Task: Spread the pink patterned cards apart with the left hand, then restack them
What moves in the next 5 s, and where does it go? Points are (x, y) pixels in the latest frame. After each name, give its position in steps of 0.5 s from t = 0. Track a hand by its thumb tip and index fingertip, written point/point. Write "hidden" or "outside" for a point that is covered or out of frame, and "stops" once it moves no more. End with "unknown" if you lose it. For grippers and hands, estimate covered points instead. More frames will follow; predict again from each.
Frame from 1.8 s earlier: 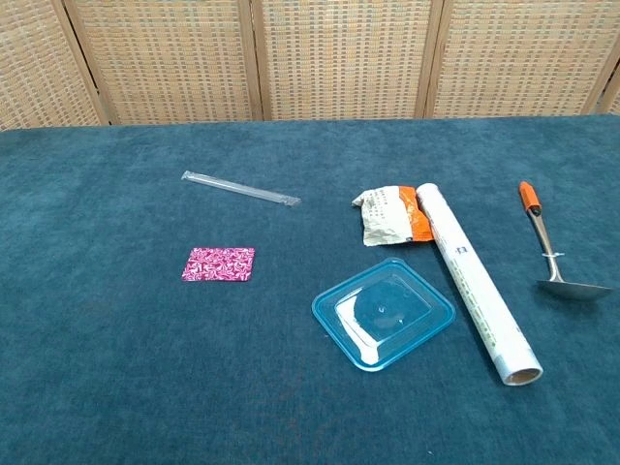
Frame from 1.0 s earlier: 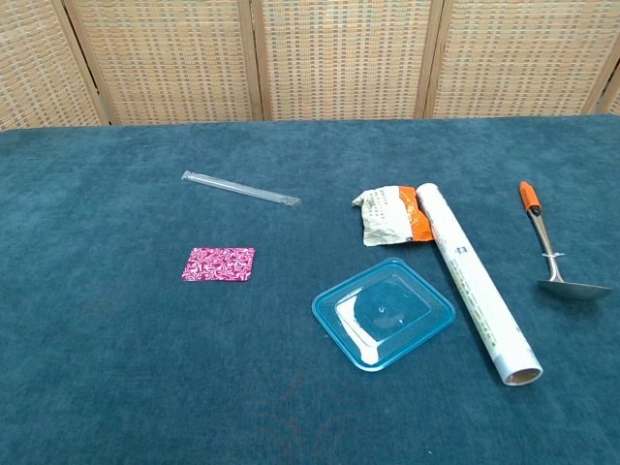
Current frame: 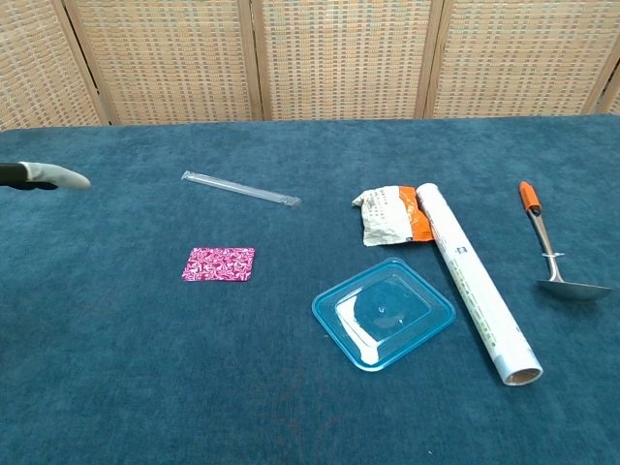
pink patterned card: (219, 264) (219, 264) (219, 264) (219, 264) (219, 264) (212, 267) (206, 275) (206, 293) (216, 307) (222, 318) (222, 318)
left robot hand: (0, 208)/(89, 185) (114, 220)/(166, 203) (199, 242)/(222, 226) (229, 268)/(242, 248) (240, 277)/(248, 256) (229, 289)/(240, 264) (218, 308)/(234, 277) (211, 338)/(233, 297) (216, 361)/(243, 314) (222, 365)/(251, 315) (235, 315)/(253, 277)

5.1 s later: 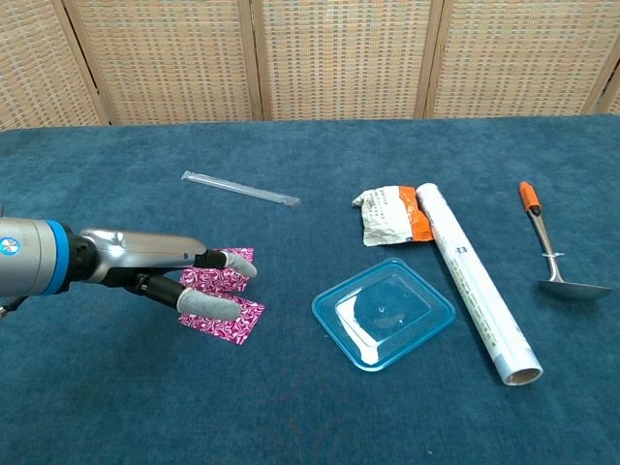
pink patterned card: (214, 274) (210, 273) (186, 273) (154, 273) (142, 275) stops
left robot hand: (238, 312)/(255, 275) (241, 312)/(253, 277) (212, 317)/(229, 280) (178, 316)/(198, 279) (156, 294)/(180, 247) (153, 270)/(173, 217) (183, 260)/(192, 211) (197, 267)/(214, 216) (209, 278)/(226, 228) (218, 284)/(232, 237) (220, 284)/(231, 242)

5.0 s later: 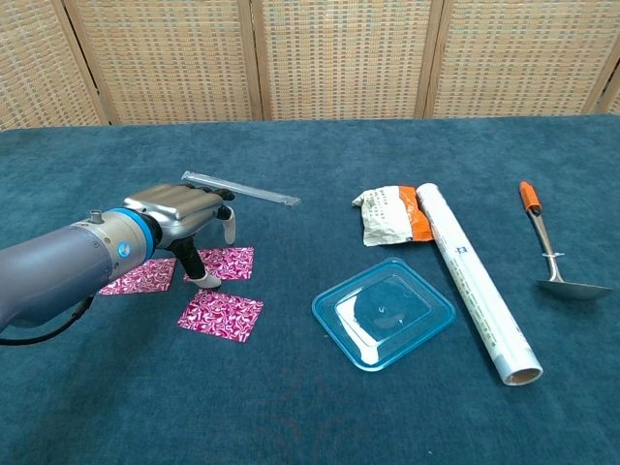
pink patterned card: (219, 264) (219, 264) (219, 264) (217, 263) (218, 259) (225, 291) (221, 308) (218, 315) stops
left robot hand: (220, 284)/(231, 242) (219, 285)/(228, 246) (218, 284)/(227, 247) (216, 282)/(226, 246) (213, 280)/(228, 241) (217, 314)/(238, 271) (209, 333)/(230, 287) (191, 325)/(217, 274) (154, 304)/(177, 254) (135, 297)/(156, 251) (136, 297)/(155, 254)

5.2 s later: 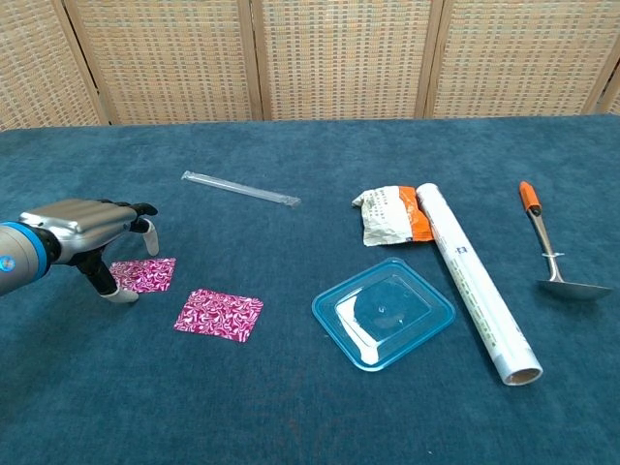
pink patterned card: (138, 276) (138, 276) (138, 276) (139, 276) (144, 275) (163, 267) (201, 288) (222, 303) (224, 309) stops
left robot hand: (137, 297)/(154, 255) (137, 297)/(153, 258) (138, 297)/(153, 259) (139, 296)/(153, 259) (143, 292)/(159, 257) (158, 284)/(177, 250) (193, 306)/(216, 269) (214, 320)/(237, 283) (216, 326)/(241, 285) (207, 325)/(238, 274) (167, 291)/(203, 220)

